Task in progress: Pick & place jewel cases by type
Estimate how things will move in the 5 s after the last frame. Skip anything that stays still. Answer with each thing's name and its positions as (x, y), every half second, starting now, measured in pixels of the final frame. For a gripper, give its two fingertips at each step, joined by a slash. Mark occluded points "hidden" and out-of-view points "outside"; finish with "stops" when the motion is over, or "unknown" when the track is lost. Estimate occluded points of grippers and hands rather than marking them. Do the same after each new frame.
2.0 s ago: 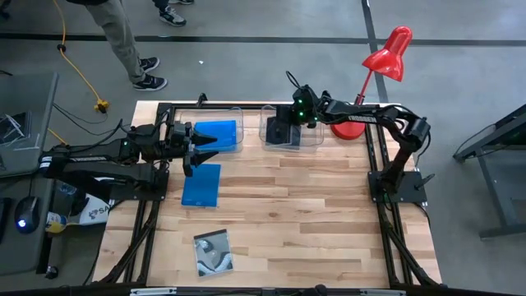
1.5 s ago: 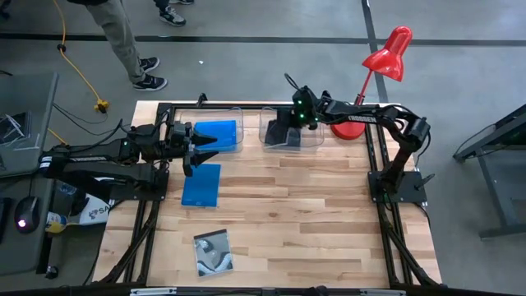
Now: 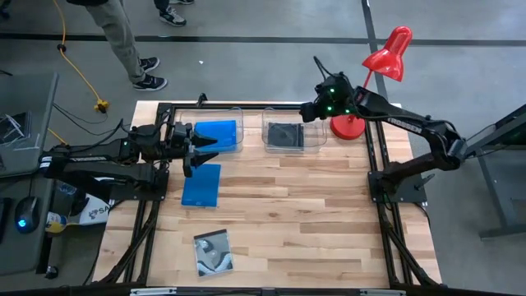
robot's left gripper: (217, 141)/(218, 153) (217, 141)/(218, 153) (217, 141)/(218, 153) (217, 142)/(218, 154) (217, 143)/(218, 154) (216, 145)/(216, 158) (192, 143)/(193, 155) (181, 157)/(187, 163) (182, 166)/(191, 172) (181, 171)/(192, 177) (183, 174)/(195, 177)
robot's right gripper: (299, 113)/(304, 112) (284, 122)/(288, 119) (275, 148)/(277, 143) (274, 168)/(276, 162) (279, 177)/(282, 170) (282, 189)/(284, 181) (285, 190)/(287, 182) (284, 183)/(287, 176) (285, 181)/(288, 174) (285, 185)/(288, 177) (285, 188)/(288, 181)

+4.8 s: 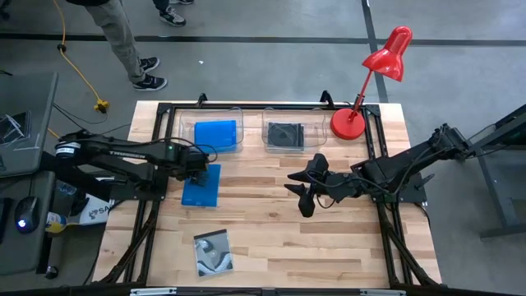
blue jewel case: (201, 185) (201, 185) (201, 185) (201, 185) (203, 186) (204, 187) (208, 189) (211, 192) (215, 194) (219, 196) (223, 198)
robot's left gripper: (182, 175)/(194, 179) (184, 170)/(196, 172) (183, 168)/(195, 170) (184, 165)/(196, 167) (184, 172)/(195, 174) (188, 167)/(199, 170) (190, 170)/(201, 173) (194, 178)/(204, 182) (201, 182)/(211, 186) (204, 186)/(214, 190) (209, 186)/(219, 190)
robot's right gripper: (285, 185)/(288, 178) (285, 194)/(287, 186) (286, 197)/(288, 189) (286, 194)/(289, 186) (286, 191)/(289, 184) (287, 190)/(289, 183) (287, 190)/(290, 183) (287, 190)/(290, 183) (288, 190)/(291, 183) (291, 190)/(295, 184) (288, 193)/(292, 188)

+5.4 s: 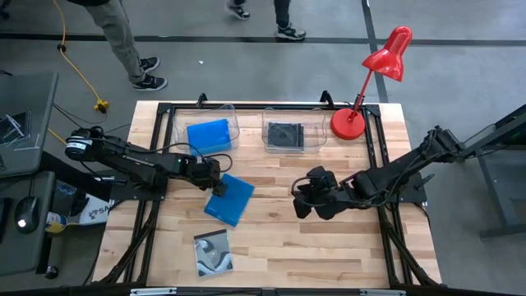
blue jewel case: (229, 200) (230, 200) (230, 200) (232, 200) (241, 201) (248, 201) (251, 201) stops
robot's left gripper: (215, 185)/(224, 190) (215, 188)/(223, 194) (212, 194)/(219, 201) (211, 203)/(217, 211) (226, 208)/(232, 215) (228, 205)/(235, 211) (234, 207)/(240, 212) (237, 195)/(243, 200) (235, 189)/(241, 194) stops
robot's right gripper: (292, 192)/(297, 188) (291, 206)/(297, 202) (291, 209)/(296, 206) (291, 208)/(296, 204) (291, 208)/(297, 204) (290, 209)/(296, 206) (285, 218)/(290, 214) (285, 216)/(291, 214) (283, 214)/(289, 212) (272, 220)/(277, 218) (268, 214)/(274, 213)

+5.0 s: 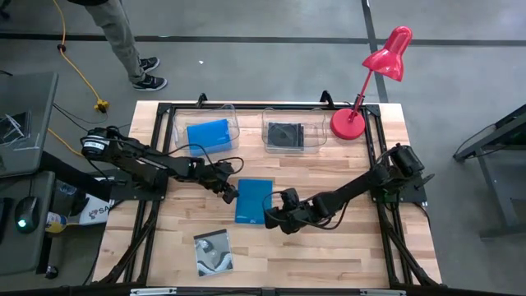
robot's right gripper: (268, 214)/(274, 213) (269, 220)/(275, 218) (269, 220)/(275, 218) (268, 219)/(274, 217) (264, 220)/(277, 216) (265, 217)/(278, 215) (265, 215)/(278, 214) (267, 214)/(280, 214) (263, 219)/(276, 218) (260, 217)/(272, 217) (253, 217)/(264, 218)

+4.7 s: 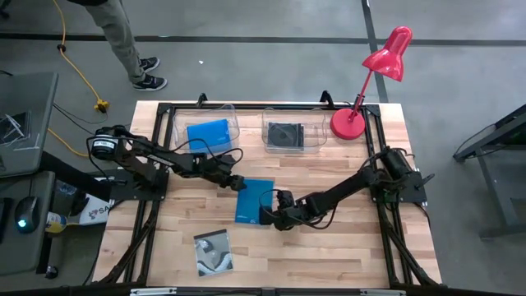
blue jewel case: (254, 201) (250, 202) (246, 201) (246, 201) (246, 203) (246, 207) (247, 216) (250, 223) (253, 225) stops
robot's left gripper: (238, 186)/(246, 188) (239, 185)/(247, 188) (240, 187)/(247, 190) (241, 187)/(249, 191) (242, 187)/(249, 191) (243, 188)/(249, 192) (246, 193)/(250, 199) (253, 201)/(250, 209) (251, 208)/(243, 215) (251, 208)/(244, 215) (249, 210)/(247, 211)
robot's right gripper: (259, 216)/(271, 216) (250, 216)/(261, 217) (243, 210)/(253, 210) (241, 207)/(250, 208) (243, 211)/(249, 211) (247, 220)/(249, 220) (251, 230)/(251, 230) (257, 235)/(257, 235) (262, 237)/(262, 236) stops

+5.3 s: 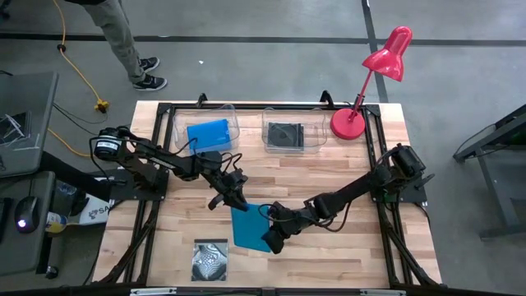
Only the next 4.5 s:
blue jewel case: (251, 227) (251, 227) (253, 227) (254, 226) (255, 226) (255, 226) (268, 198) (284, 163) (298, 127) (269, 47)
robot's left gripper: (248, 211)/(247, 211) (248, 210)/(248, 211) (249, 210)/(248, 211) (249, 209)/(249, 210) (250, 209)/(249, 209) (250, 209)/(249, 209) (252, 205)/(252, 206) (263, 162)/(263, 163) (272, 123)/(272, 125) (244, 44)/(243, 46)
robot's right gripper: (261, 238)/(262, 237) (261, 239)/(262, 238) (262, 239)/(262, 239) (264, 237)/(264, 236) (261, 237)/(264, 231) (264, 232)/(267, 223) (284, 193)/(285, 181) (314, 169)/(314, 157) (320, 163)/(322, 149) (333, 129)/(341, 119)

